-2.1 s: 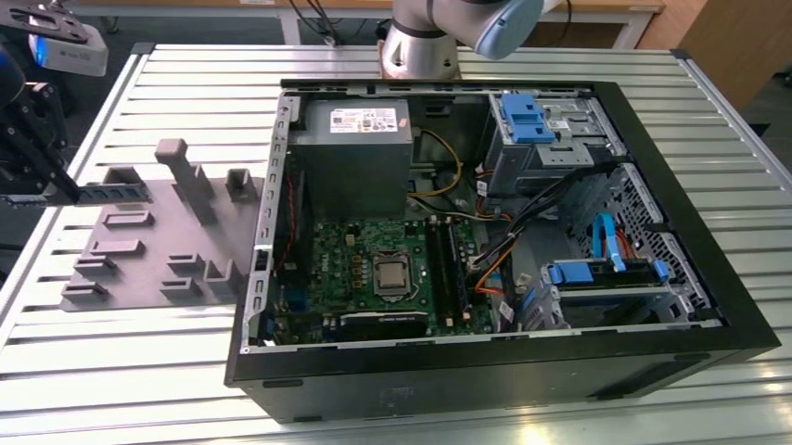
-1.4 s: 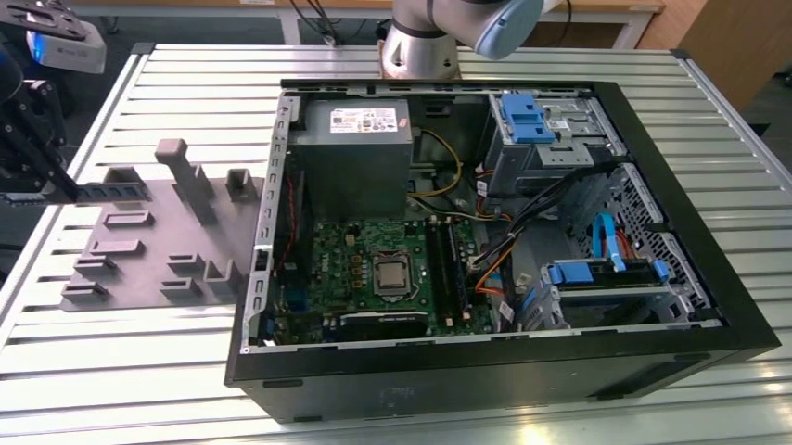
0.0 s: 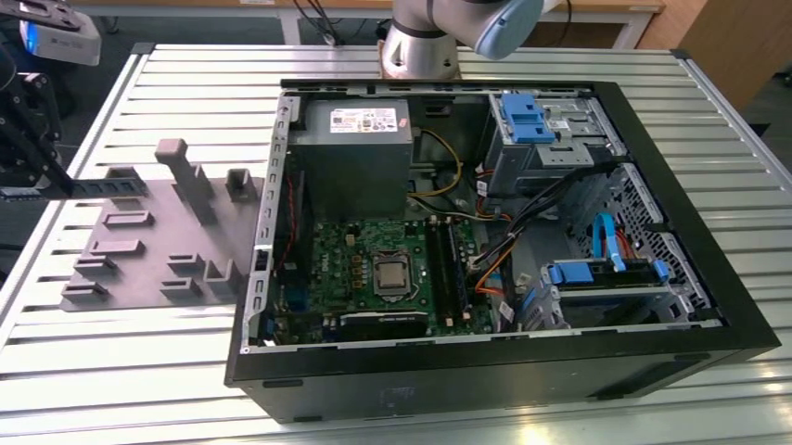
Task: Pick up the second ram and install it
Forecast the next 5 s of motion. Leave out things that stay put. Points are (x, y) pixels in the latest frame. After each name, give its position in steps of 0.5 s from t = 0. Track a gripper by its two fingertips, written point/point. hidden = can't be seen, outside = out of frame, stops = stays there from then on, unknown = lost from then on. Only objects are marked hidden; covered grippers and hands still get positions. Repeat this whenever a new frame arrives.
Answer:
blue RAM stick: (68, 189) (66, 186) (65, 184) (64, 183) (62, 180) (60, 177) (57, 174) (54, 171) (51, 168) (49, 164) (46, 161)
gripper: (62, 193)/(60, 196) (59, 190)/(58, 193) (57, 188)/(55, 191) (56, 187)/(54, 190) (54, 184)/(52, 188) (50, 181)/(49, 184) (46, 177)/(45, 180) (42, 173)/(41, 176) (41, 172)/(39, 175) stops

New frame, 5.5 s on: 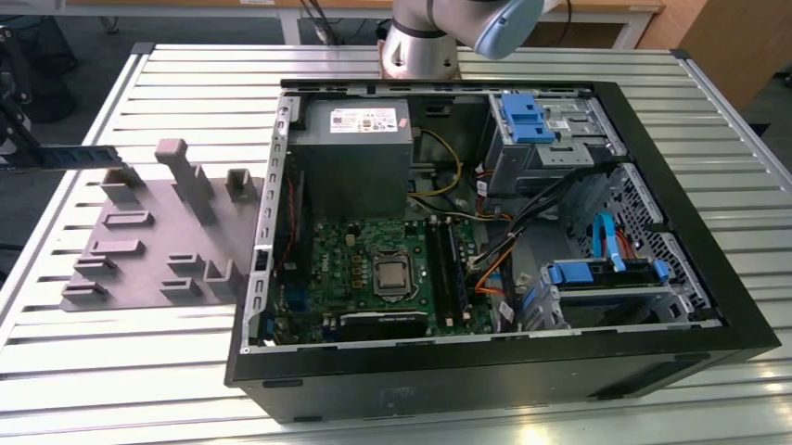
blue RAM stick: (43, 158) (38, 152) (34, 147) (30, 143) (26, 140) (23, 136) (19, 133) (16, 129) (13, 126) (10, 123) (8, 120)
gripper: (32, 163)/(31, 166) (26, 156)/(24, 160) (21, 151)/(19, 155) (18, 148)/(16, 151) (14, 144)/(12, 148) (11, 141)/(9, 144) (8, 138)/(6, 141) (5, 134)/(3, 138) (2, 131)/outside outside outside

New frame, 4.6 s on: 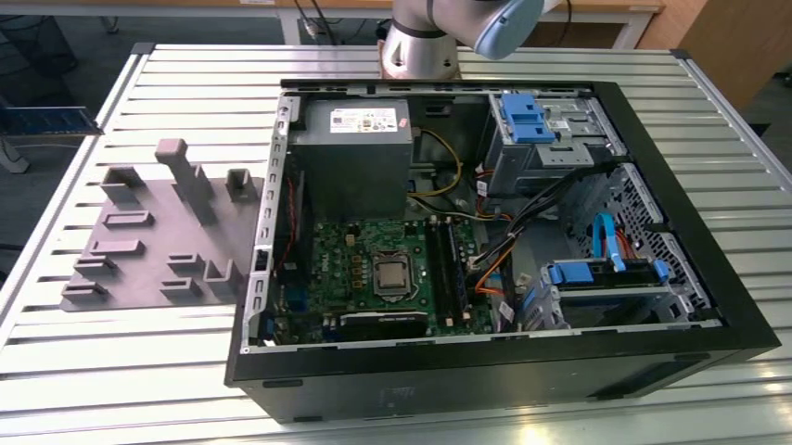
blue RAM stick: (10, 122) (7, 119) (5, 115) (2, 111) (2, 108) (1, 104) (0, 100) (2, 100) (7, 100) (12, 100) (19, 100)
gripper: outside outside outside outside outside outside outside outside (2, 106)/outside (10, 106)/(7, 109) (17, 106)/(14, 109)

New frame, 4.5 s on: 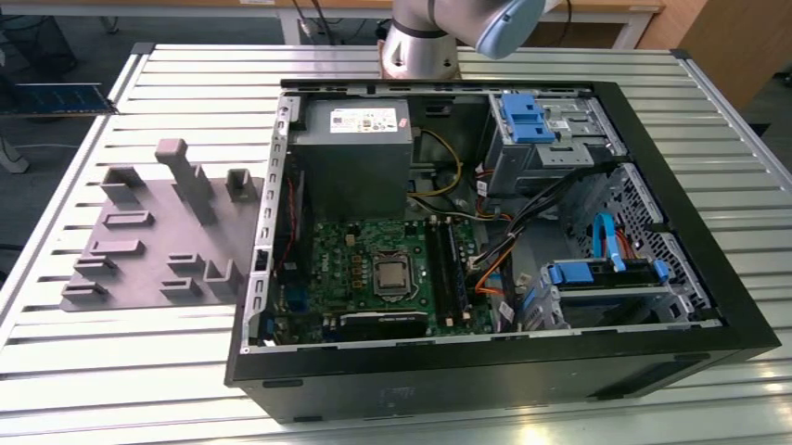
blue RAM stick: (12, 100) (19, 100) (26, 100) (32, 100) (39, 100) (46, 100) (53, 100) (60, 100) (67, 100) (74, 100) (80, 100)
gripper: (10, 106)/(7, 109) (17, 106)/(14, 109) (23, 106)/(21, 109) (29, 106)/(27, 109) (35, 106)/(33, 109) (42, 106)/(40, 109) (51, 106)/(49, 109) (57, 106)/(55, 109) (64, 106)/(62, 109) (70, 106)/(69, 109) (77, 105)/(75, 109)

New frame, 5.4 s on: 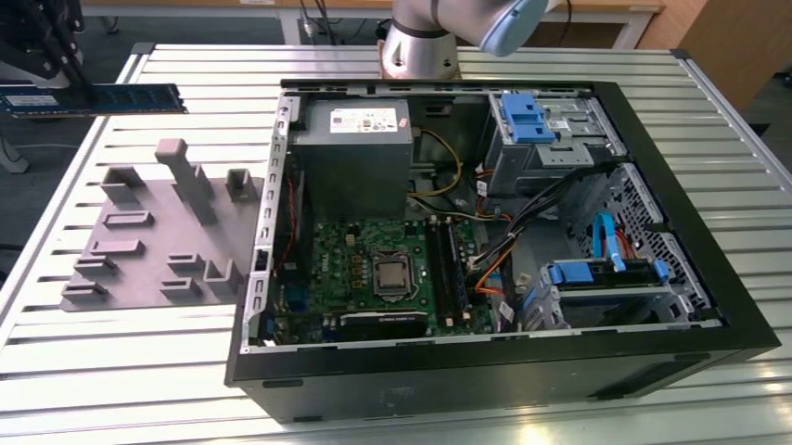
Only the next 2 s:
blue RAM stick: (87, 100) (94, 100) (101, 100) (113, 100) (129, 99)
gripper: (83, 105)/(81, 109) (89, 105)/(87, 109) (96, 105)/(94, 109) (105, 105)/(103, 108) (121, 105)/(120, 108)

